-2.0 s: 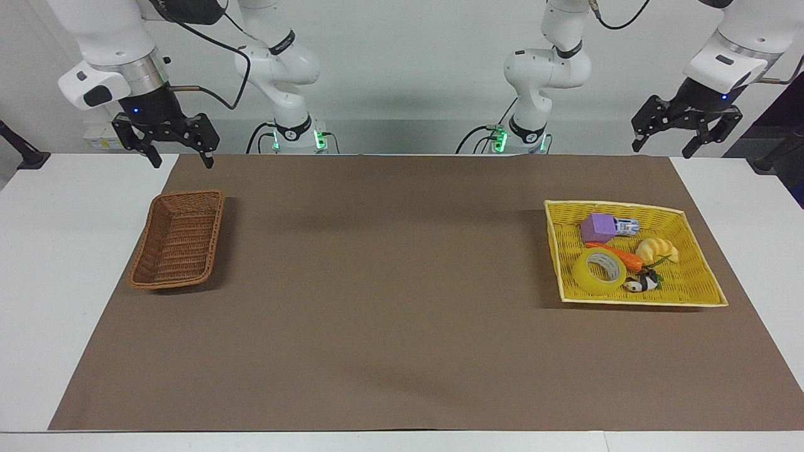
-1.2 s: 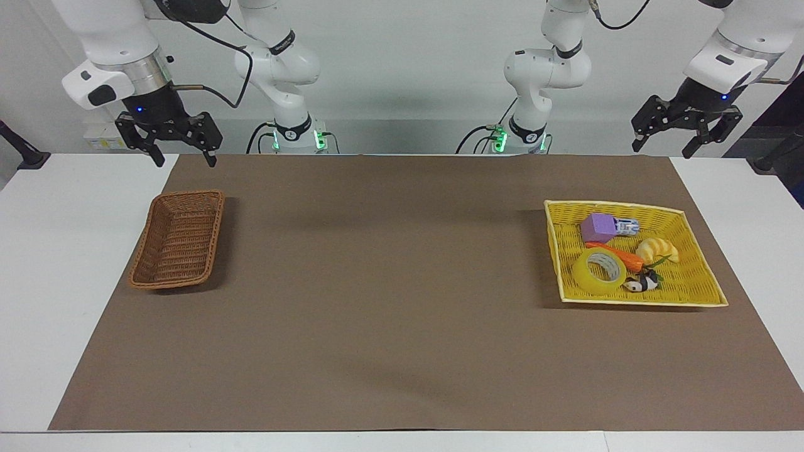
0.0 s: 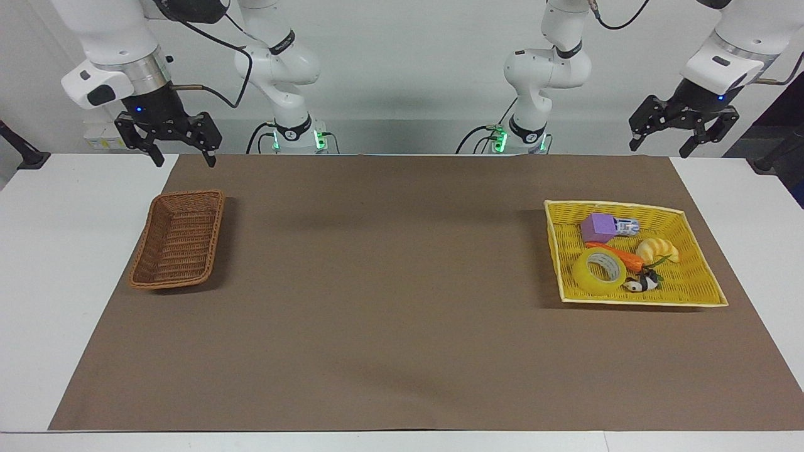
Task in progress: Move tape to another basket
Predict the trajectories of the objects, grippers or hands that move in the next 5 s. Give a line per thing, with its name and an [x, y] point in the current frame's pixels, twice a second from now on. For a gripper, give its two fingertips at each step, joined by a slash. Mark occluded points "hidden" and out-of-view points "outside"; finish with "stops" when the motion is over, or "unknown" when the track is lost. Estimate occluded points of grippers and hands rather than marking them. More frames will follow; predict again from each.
yellow tape roll: [599, 271] [599, 271] [599, 271] [599, 271] [599, 271] [596, 263] [574, 246] [494, 244] [454, 239] [437, 238] [432, 237]
robot's left gripper: [636, 148]/[682, 154] [628, 186]/[673, 191] [606, 236]/[645, 241] [612, 266]/[649, 271] [605, 270]/[634, 274] [610, 267]/[619, 268] [591, 248]/[600, 249] [510, 247]/[519, 248] [462, 239]/[470, 240] [446, 239]/[454, 240] [446, 240]/[453, 241]
robot's right gripper: [162, 163]/[210, 164] [157, 162]/[205, 164] [185, 164]/[230, 161] [229, 188]/[268, 181] [272, 220]/[304, 208] [328, 234]/[355, 219] [369, 242]/[395, 227] [417, 246]/[442, 233] [423, 252]/[448, 240] [426, 258]/[443, 249] [425, 258]/[442, 250]

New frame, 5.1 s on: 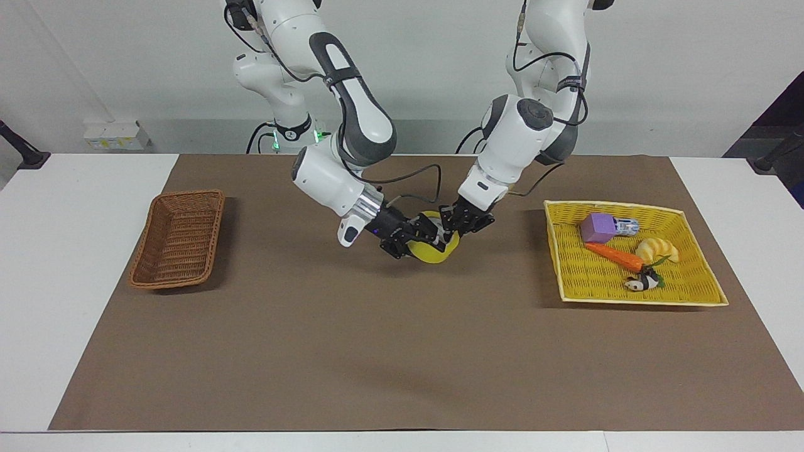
yellow tape roll: [432, 237] [436, 248] [430, 251] [407, 251] [313, 235] [229, 232] [178, 235] stops
robot's left gripper: [446, 241]/[454, 241] [452, 249]/[470, 250] [502, 239]/[536, 244] [583, 227]/[626, 235] [648, 182]/[698, 188] [658, 159]/[707, 167] stops
robot's right gripper: [425, 259]/[442, 250] [424, 259]/[440, 251] [419, 259]/[435, 252] [394, 258]/[410, 250] [303, 239]/[320, 230] [208, 231]/[228, 228] [153, 220]/[173, 221] [161, 228]/[187, 229] [127, 219]/[167, 221] [172, 193]/[215, 198] [188, 172]/[231, 176]

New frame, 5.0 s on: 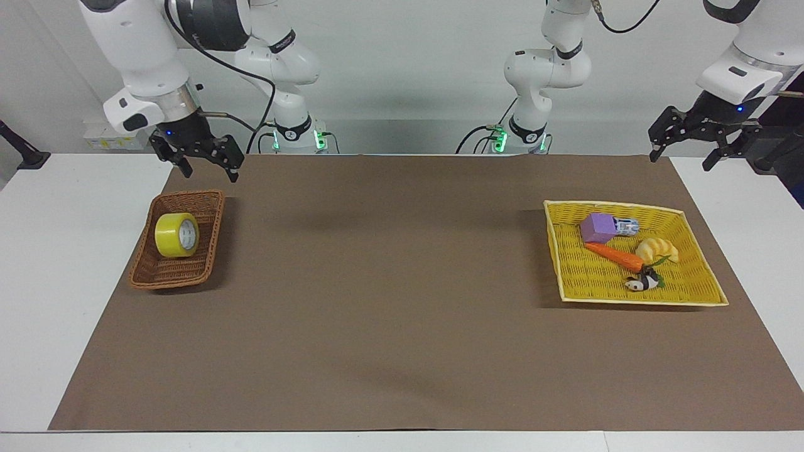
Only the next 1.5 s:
robot's right gripper: [192, 176]/[234, 180] [170, 154]/[214, 160] [170, 147]/[214, 153] [169, 135]/[213, 140]

